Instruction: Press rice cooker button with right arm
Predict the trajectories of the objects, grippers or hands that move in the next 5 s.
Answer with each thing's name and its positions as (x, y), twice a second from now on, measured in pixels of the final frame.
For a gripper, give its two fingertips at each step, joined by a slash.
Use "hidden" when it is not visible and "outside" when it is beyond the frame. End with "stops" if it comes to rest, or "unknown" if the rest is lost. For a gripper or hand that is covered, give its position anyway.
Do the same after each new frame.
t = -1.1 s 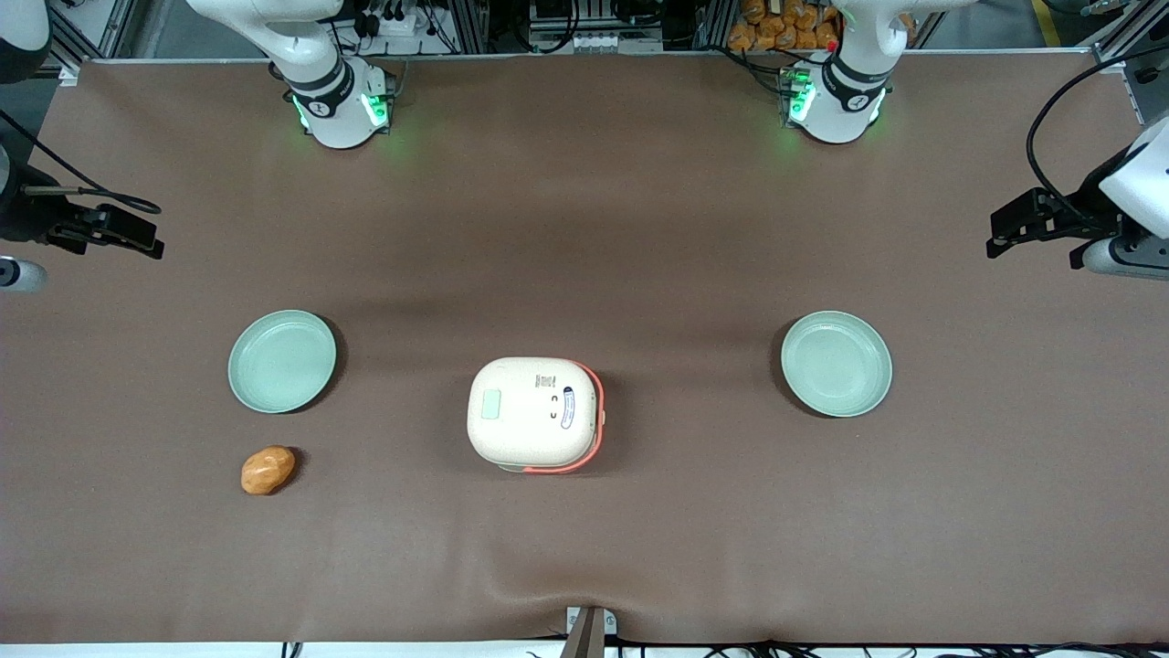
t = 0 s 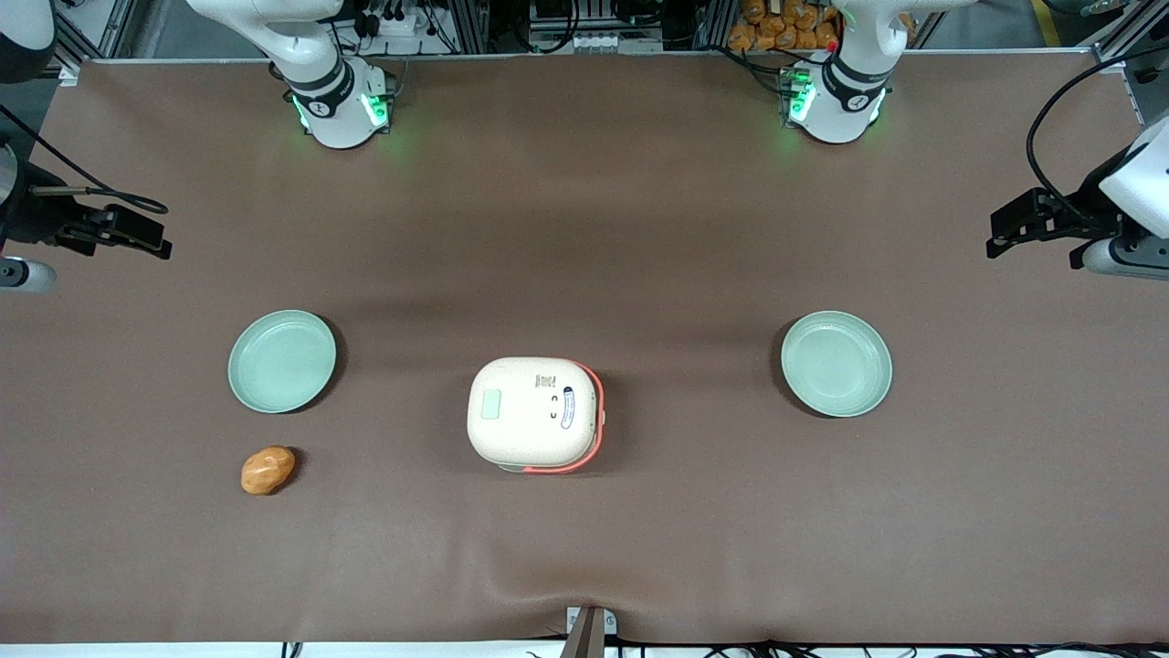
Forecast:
gripper: (97, 250)/(167, 252) (140, 252)/(206, 249) (236, 269)/(303, 254) (355, 303)/(411, 285) (448, 353)/(464, 348) (469, 391)/(476, 390) (483, 405)/(485, 405) (486, 410)/(487, 410) stops

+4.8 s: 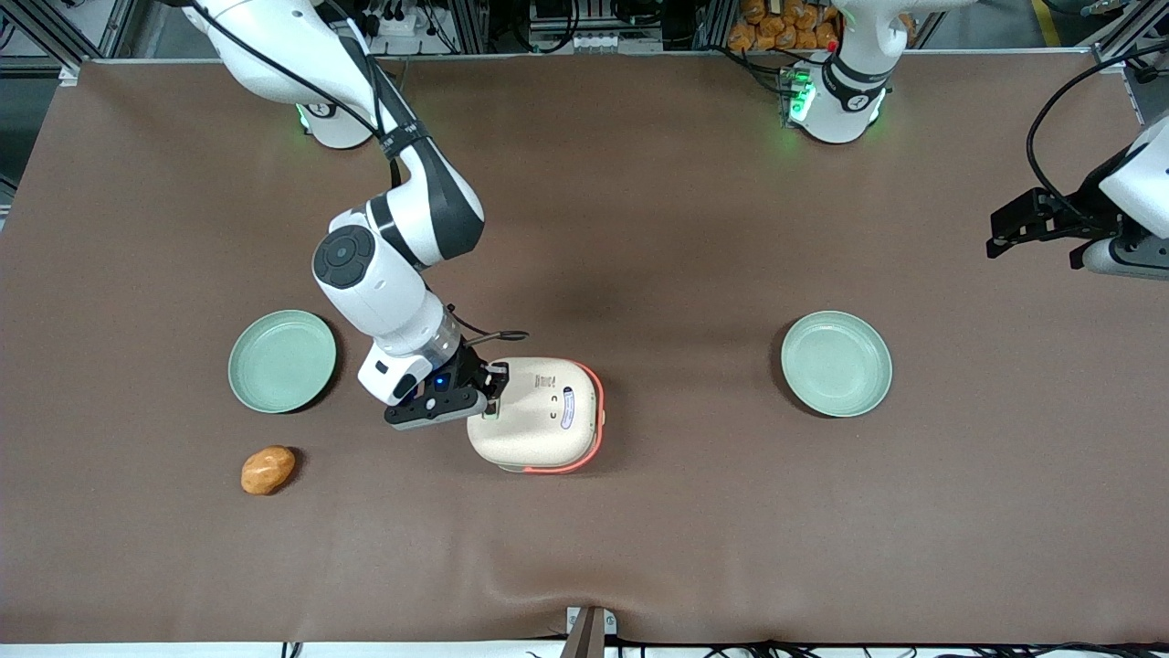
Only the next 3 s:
white rice cooker lid: (533, 411) (532, 408) (551, 403) (570, 399) (581, 397) stops
gripper: (491, 411)/(492, 411) (477, 407)/(500, 402) (412, 367)/(472, 356) (288, 325)/(348, 322) (172, 269)/(235, 266) (113, 281)/(181, 281) (90, 282)/(160, 284)

